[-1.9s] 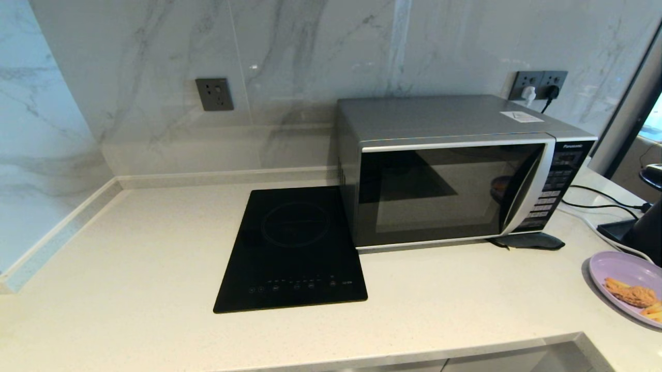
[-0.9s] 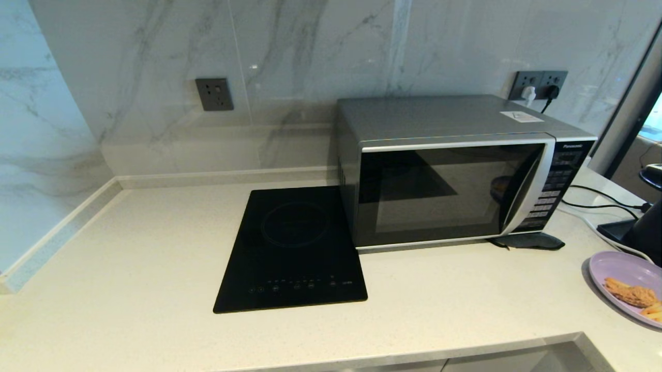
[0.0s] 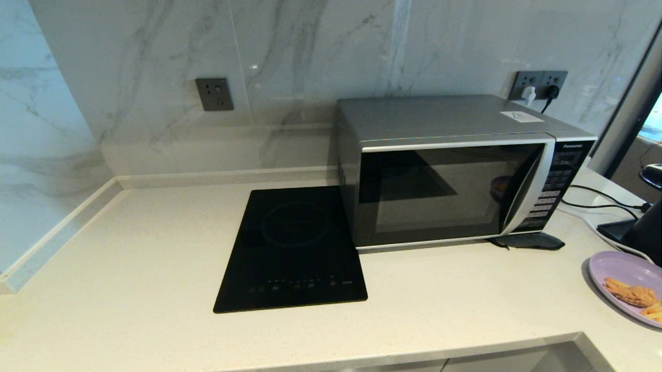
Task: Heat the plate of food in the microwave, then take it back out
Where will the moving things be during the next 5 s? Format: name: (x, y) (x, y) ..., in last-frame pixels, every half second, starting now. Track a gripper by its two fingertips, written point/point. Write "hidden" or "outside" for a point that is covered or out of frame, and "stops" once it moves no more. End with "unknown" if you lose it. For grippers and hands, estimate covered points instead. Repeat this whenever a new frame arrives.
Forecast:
robot's right gripper: outside outside (580, 174)/(633, 176) (548, 173)/(607, 176) (522, 175)/(578, 179) (524, 178)/(579, 183) (535, 179)/(591, 185) (542, 181)/(576, 184) (552, 181)/(561, 182) (549, 185)/(558, 186) (550, 192)/(559, 193)

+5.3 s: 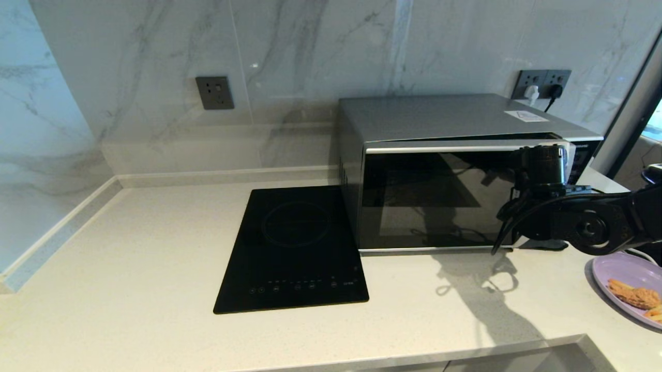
microwave door: (455, 197) (455, 197) (455, 197) (455, 197) (455, 197) (455, 198) (460, 201) (473, 216) (489, 246) (483, 273) (458, 294)
robot's right gripper: (551, 192)/(560, 193) (543, 191)/(575, 195) (526, 182)/(577, 187) (548, 150)/(589, 150) (576, 108)/(578, 108) (540, 123)/(542, 123) (528, 138)/(530, 138) (543, 156)/(545, 156) (564, 168)/(565, 168) (592, 178)/(594, 178) outside

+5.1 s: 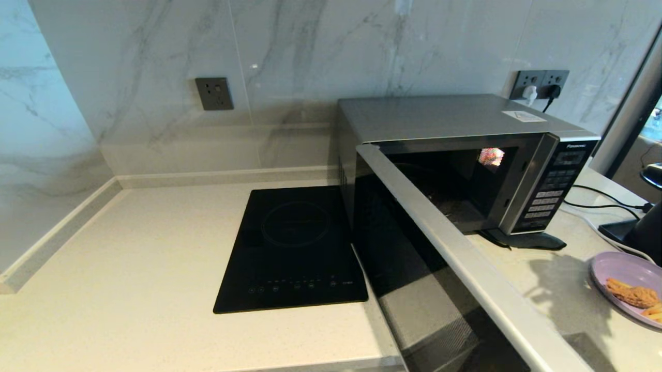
microwave door: (455, 297) (434, 300) (412, 303) (396, 305) stops

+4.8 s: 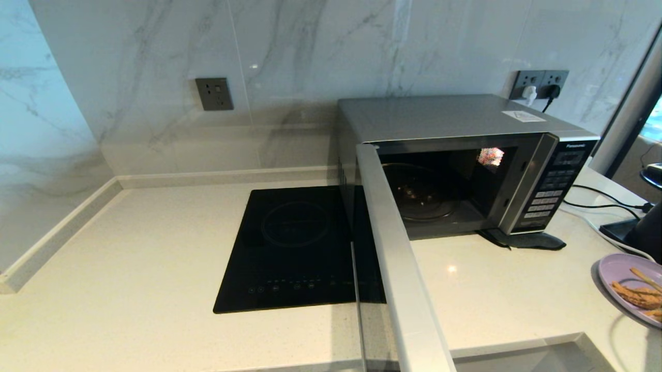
purple plate with fried food: (651, 293) (643, 288) (637, 282) (633, 274) (626, 264) (613, 253) (590, 245) (550, 237) (503, 222) (460, 203) (442, 194)
robot's right gripper: outside outside outside outside outside outside (647, 273)/(648, 277) (602, 263)/(604, 267) (548, 237)/(550, 241) (497, 215)/(498, 218) (472, 202)/(473, 205)

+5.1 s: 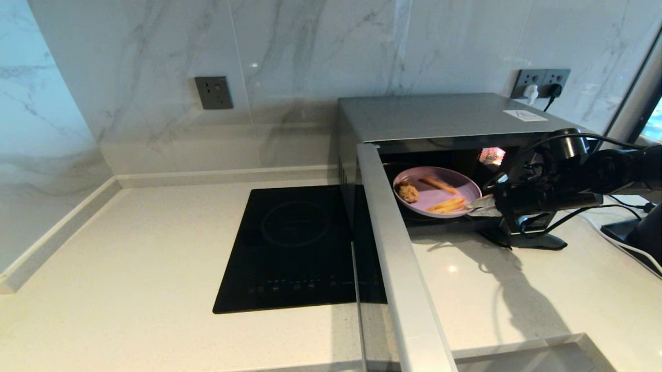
purple plate with fried food: (438, 192) (431, 201) stops
robot's right gripper: (468, 202)/(470, 205) (460, 209)/(462, 213) (449, 195)/(461, 218) (451, 188)/(465, 219) (486, 167)/(499, 196) (517, 162)/(517, 164) (455, 168)/(456, 171) (394, 238)/(396, 239) (375, 266)/(377, 268) (354, 302)/(356, 304) (349, 327)/(351, 327)

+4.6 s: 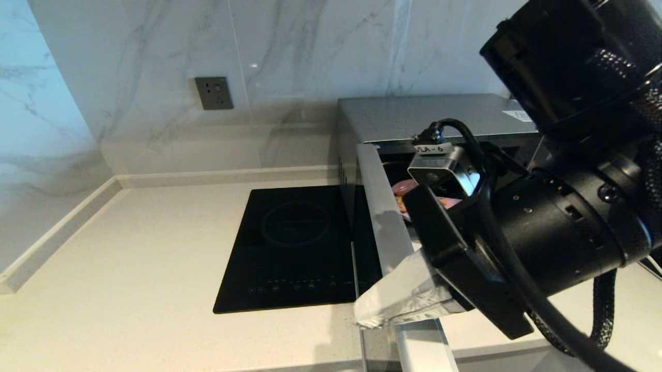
microwave door: (391, 305) (407, 304) (432, 300) (459, 294) (478, 275) (491, 252) (477, 218) (456, 198) (452, 196) stops
robot's right gripper: (346, 310)/(349, 312) (354, 327)/(357, 328) (382, 310)/(384, 311) (426, 281)/(428, 282) (457, 255)/(459, 256) (497, 225)/(499, 226) (508, 189)/(510, 190) (512, 163)/(513, 164) (504, 155)/(504, 156) (501, 156)/(502, 157) (492, 149)/(493, 150)

